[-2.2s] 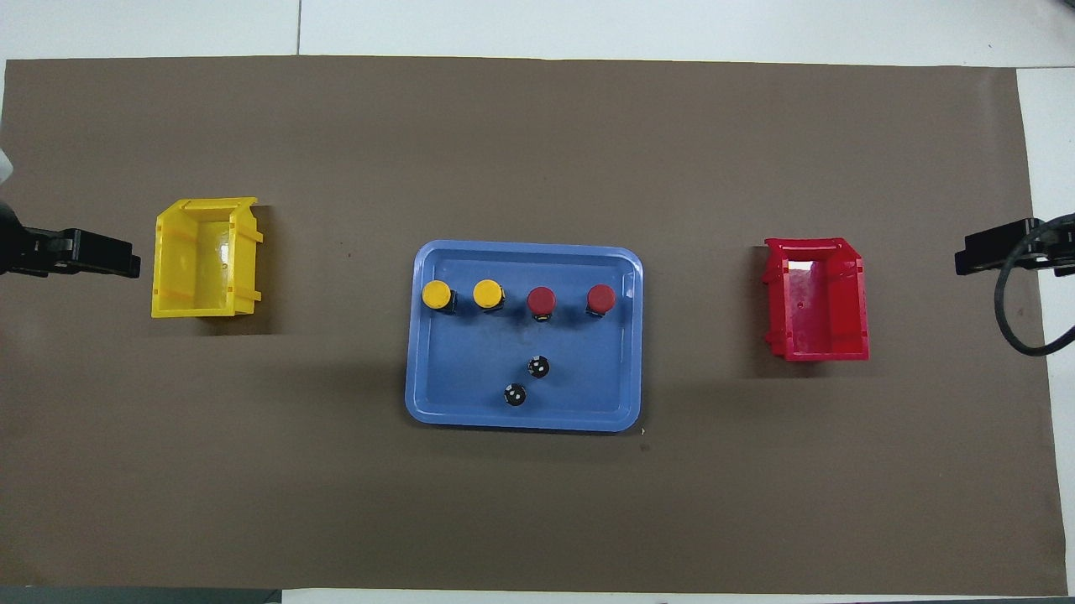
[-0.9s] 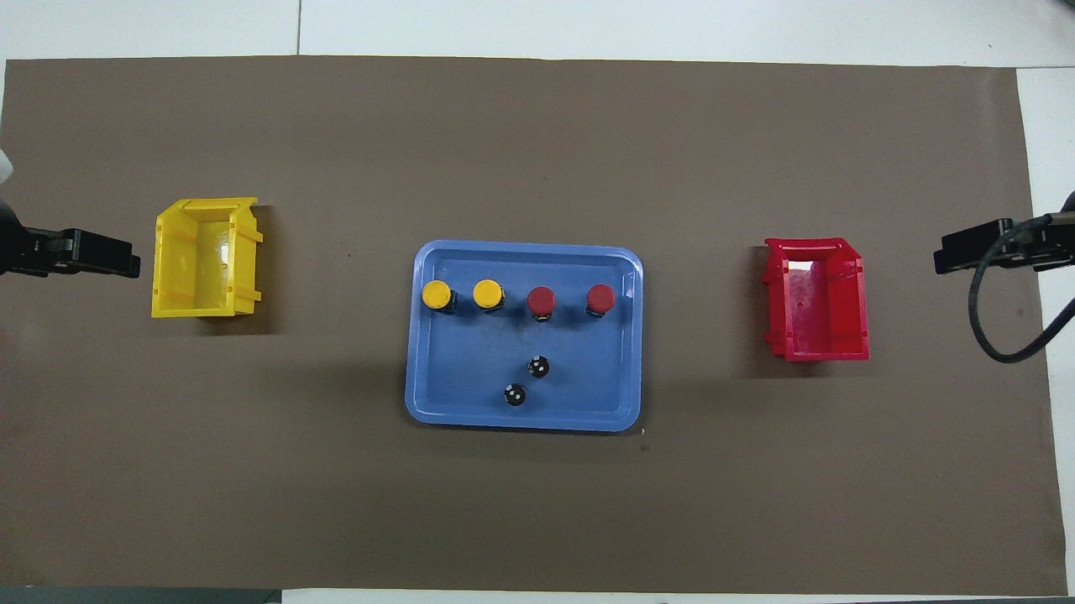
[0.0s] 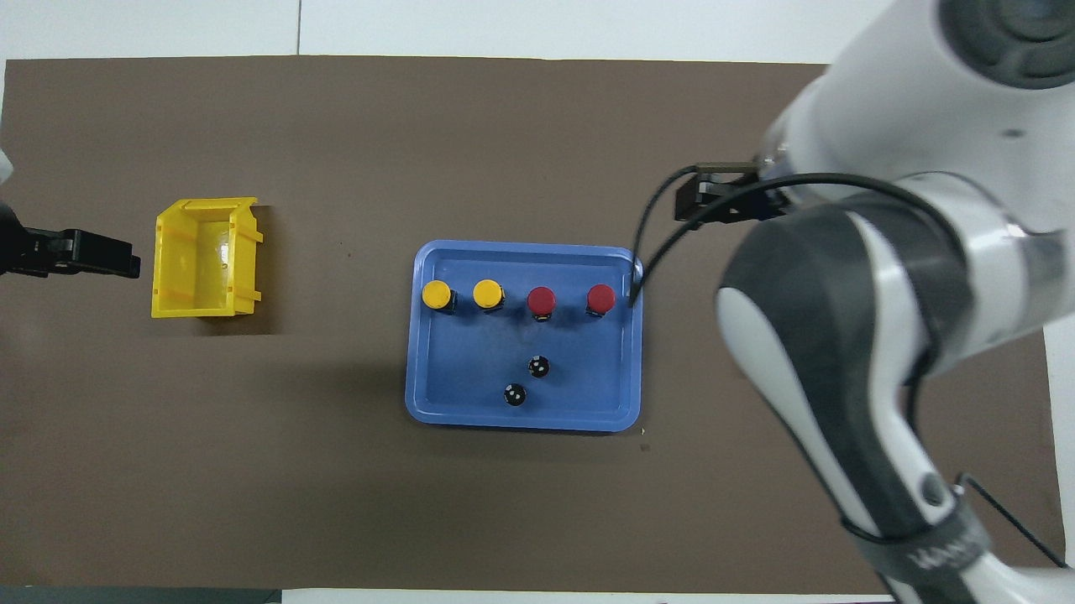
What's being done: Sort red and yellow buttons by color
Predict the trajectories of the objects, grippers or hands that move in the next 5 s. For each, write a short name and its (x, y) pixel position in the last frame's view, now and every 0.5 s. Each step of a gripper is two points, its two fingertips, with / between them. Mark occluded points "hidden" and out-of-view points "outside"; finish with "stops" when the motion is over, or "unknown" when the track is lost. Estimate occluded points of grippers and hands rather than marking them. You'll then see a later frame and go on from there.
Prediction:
red button: (600, 300) hidden (600, 300) (600, 300) hidden hidden (857, 273) (848, 292) hidden hidden hidden
yellow button: (438, 297) (438, 297) (438, 297) (438, 297) (438, 297) (438, 297) (438, 297) (438, 297) (438, 297) (438, 297) (356, 279)
robot's left gripper: (123, 264)/(36, 264) (124, 266)/(36, 266) (127, 267)/(39, 267) (160, 263)/(73, 265) (184, 259)/(98, 259) (333, 241)/(255, 250) (440, 251)/(379, 257) (464, 272)/(411, 277) (460, 277)/(406, 283) (455, 283)/(408, 290) (431, 271)/(403, 277)
robot's right gripper: (776, 221)/(690, 216) (629, 247)/(563, 239) (624, 278)/(563, 272) (624, 290)/(571, 284) (615, 297)/(587, 294) (705, 248)/(673, 246) (888, 265)/(855, 266) (845, 301)/(816, 302) (830, 322)/(803, 323) (835, 323)/(803, 326) (863, 296)/(819, 300)

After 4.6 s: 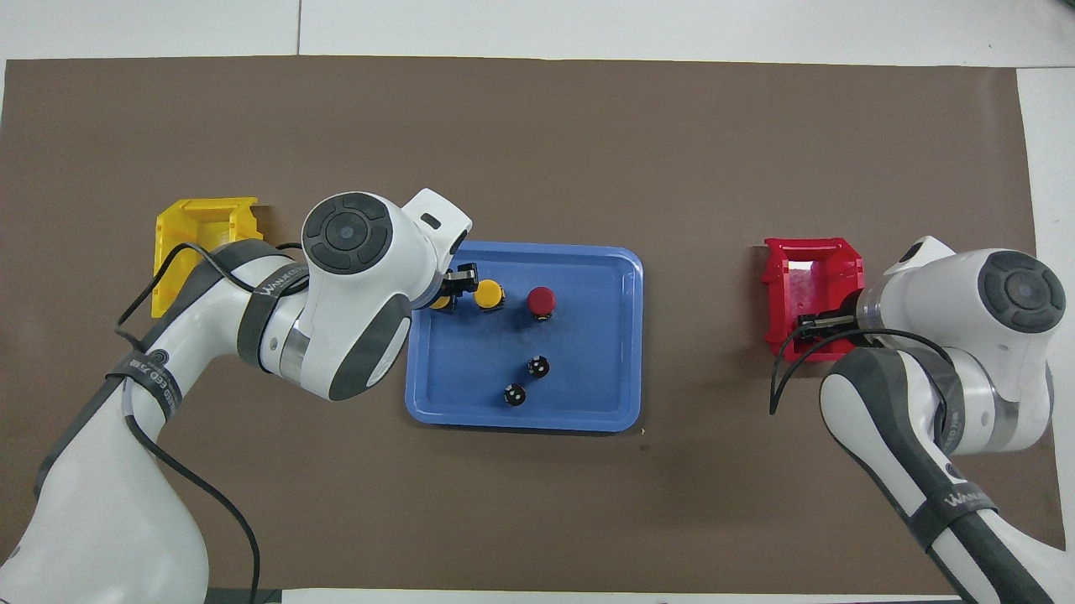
yellow button: (438, 297) (346, 277) (250, 256) (166, 247) (190, 267) (199, 277) (200, 277) hidden (200, 277) (200, 277) hidden
yellow button: (489, 295) (489, 295) (489, 295) (489, 295) (489, 295) (489, 295) (489, 295) (489, 295) hidden hidden (354, 250)
robot's left gripper: (452, 283)/(411, 290) (423, 267)/(394, 273) (238, 239)/(204, 243) (166, 232)/(135, 236) (196, 261)/(167, 263) (206, 265)/(161, 269) (188, 235)/(125, 238) (429, 253)/(356, 259) (511, 282)/(448, 289) (502, 288)/(469, 293) (386, 244)/(354, 249)
robot's right gripper: (836, 323)/(803, 326) (868, 288)/(823, 293) (748, 232)/(685, 235) (582, 268)/(522, 268) (560, 291)/(510, 292) (555, 298)/(527, 299) (617, 249)/(591, 249) (810, 234)/(783, 235) (841, 256)/(816, 257) (831, 277)/(808, 278) (833, 279)/(799, 281)

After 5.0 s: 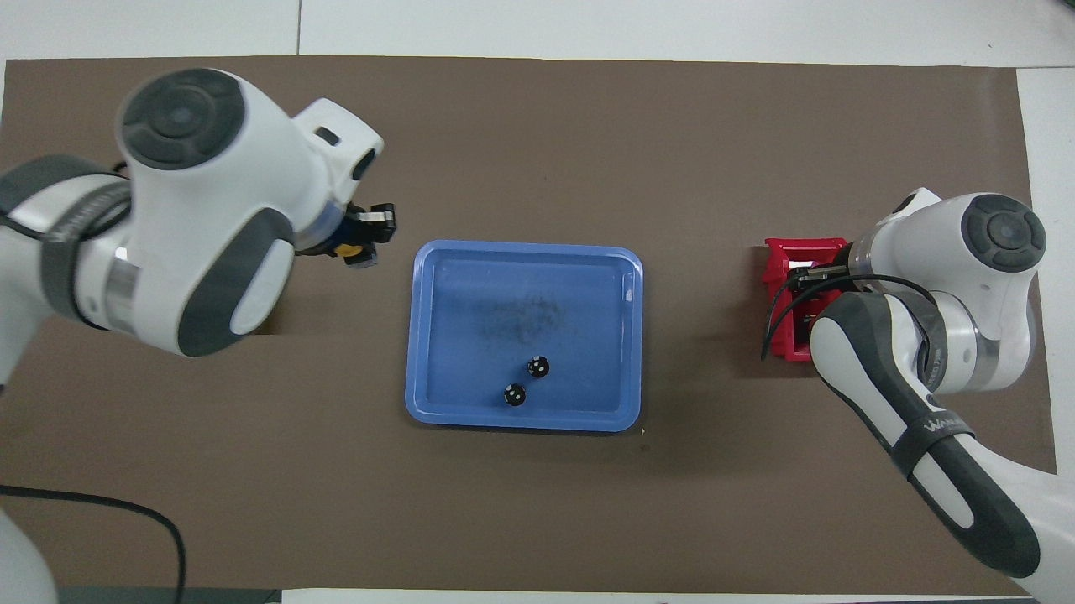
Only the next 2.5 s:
yellow button: (354, 250) (268, 231) (189, 213) (196, 219) stops
robot's left gripper: (365, 238)/(333, 244) (167, 198)/(135, 199) (189, 207)/(159, 206) (206, 220)/(178, 219) (211, 211)/(157, 208) (168, 209)/(90, 200)
robot's right gripper: (835, 279)/(798, 281) (869, 256)/(814, 261) (970, 251)/(886, 257) outside/(1003, 253) stops

